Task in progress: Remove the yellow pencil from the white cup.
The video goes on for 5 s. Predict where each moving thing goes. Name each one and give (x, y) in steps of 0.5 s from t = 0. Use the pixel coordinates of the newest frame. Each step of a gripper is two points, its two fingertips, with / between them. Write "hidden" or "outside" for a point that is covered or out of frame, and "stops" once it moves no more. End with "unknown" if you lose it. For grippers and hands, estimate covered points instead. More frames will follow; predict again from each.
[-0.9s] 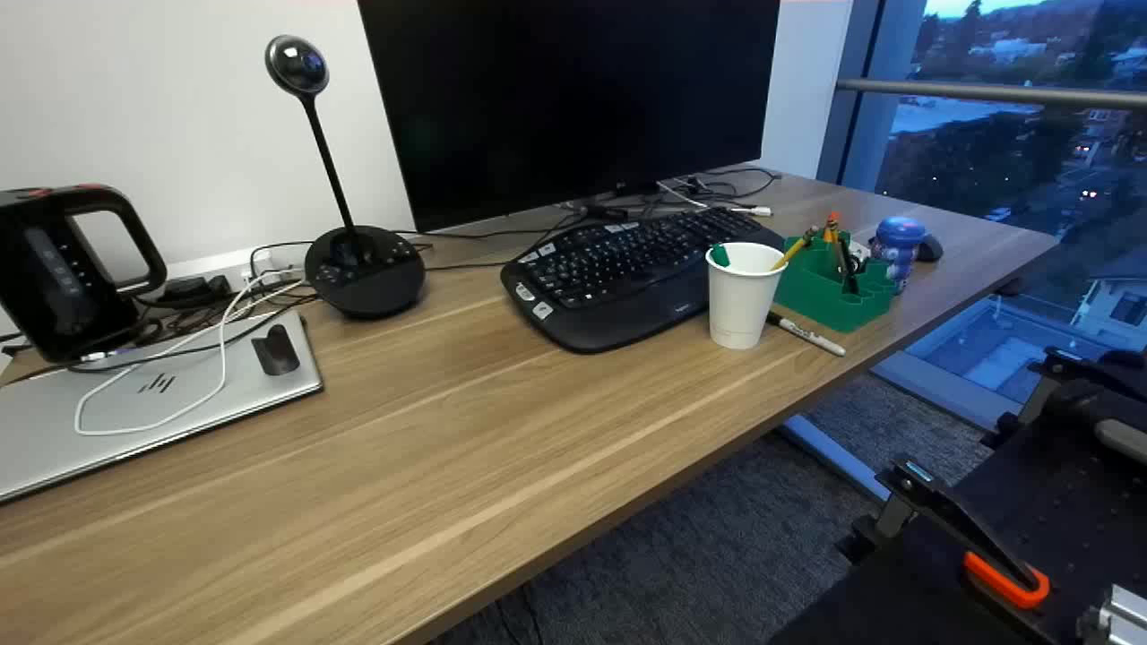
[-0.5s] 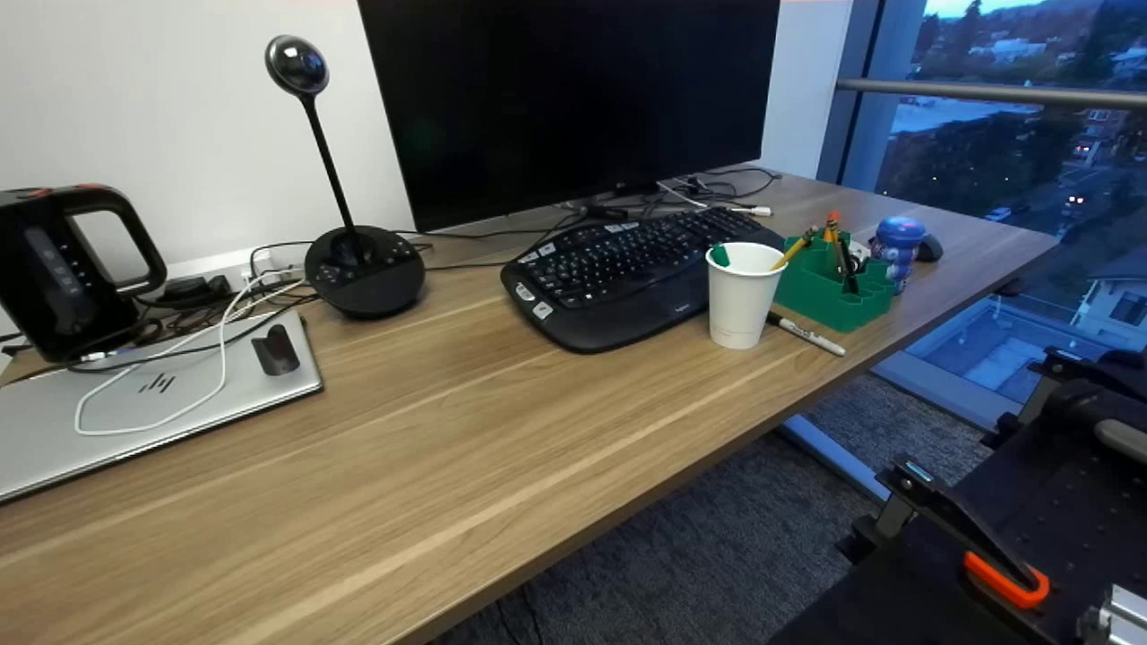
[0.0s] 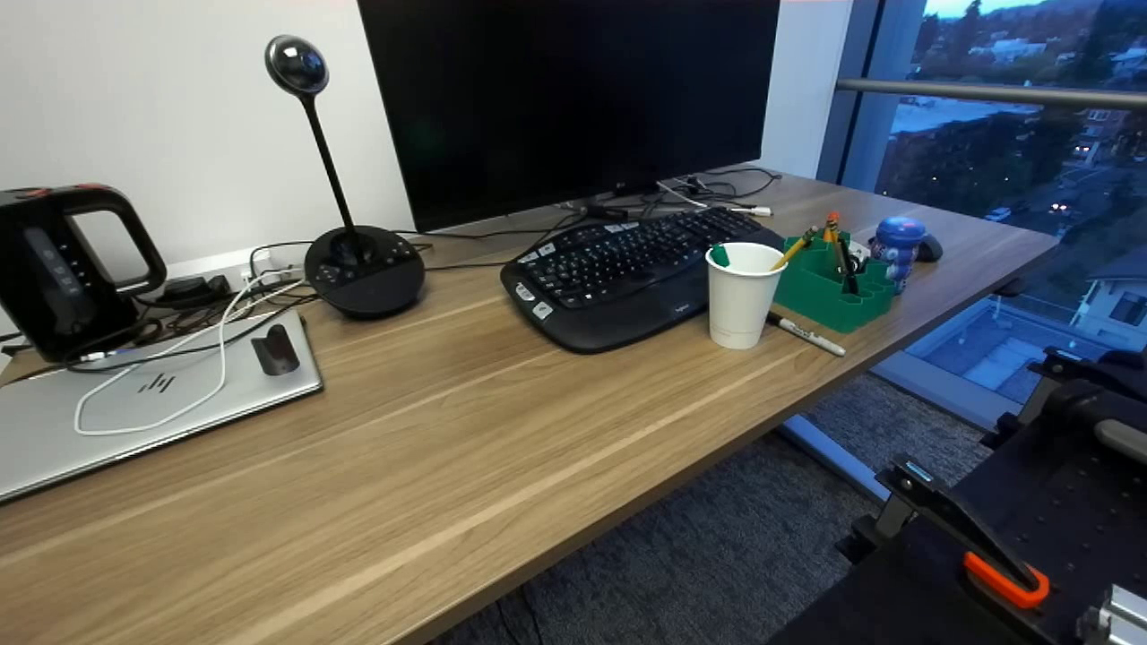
yellow pencil: (765, 281) (765, 281) (765, 281) (765, 281) (765, 281) (766, 281) (775, 273) (784, 240) (783, 238) (739, 307) (709, 328)
gripper: outside (962, 145)/(873, 154) (847, 208)/(768, 216) (812, 240)/(738, 251) (816, 251)/(747, 263) (799, 262)/(772, 266) (805, 253)/(798, 254) (825, 203)/(818, 204) (831, 200)/(824, 202) (775, 282)/(769, 286) (739, 328)/(733, 332)

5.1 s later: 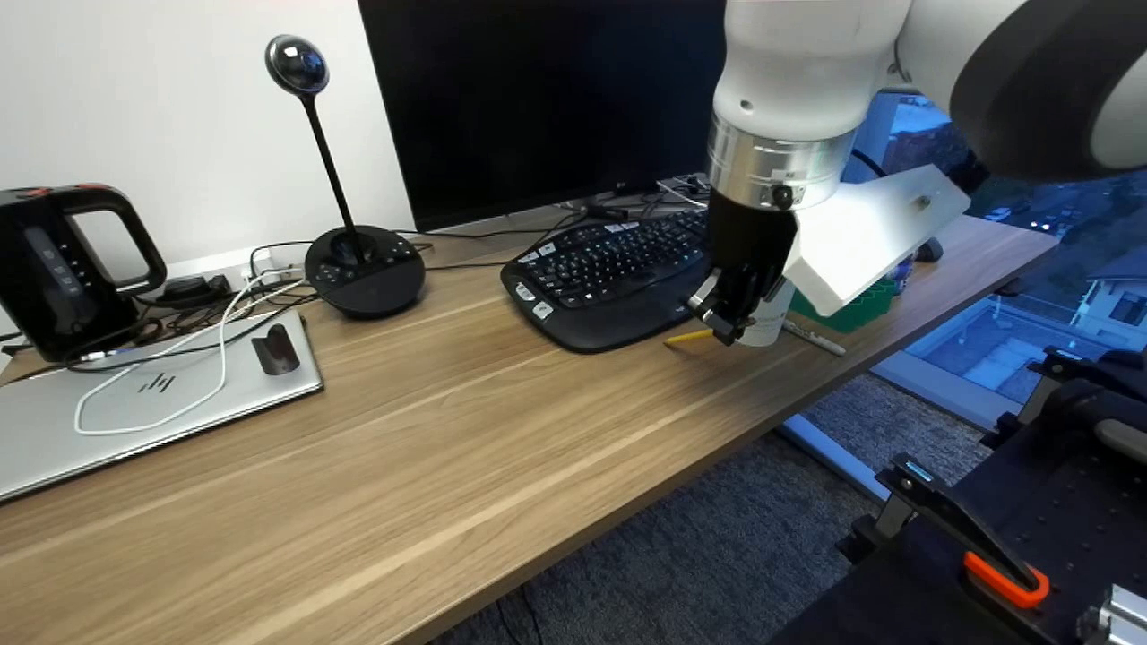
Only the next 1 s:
yellow pencil: (701, 333) (680, 363) (656, 382)
gripper: (728, 329)/(723, 333) (745, 375)/(710, 402) (781, 389)/(715, 436)

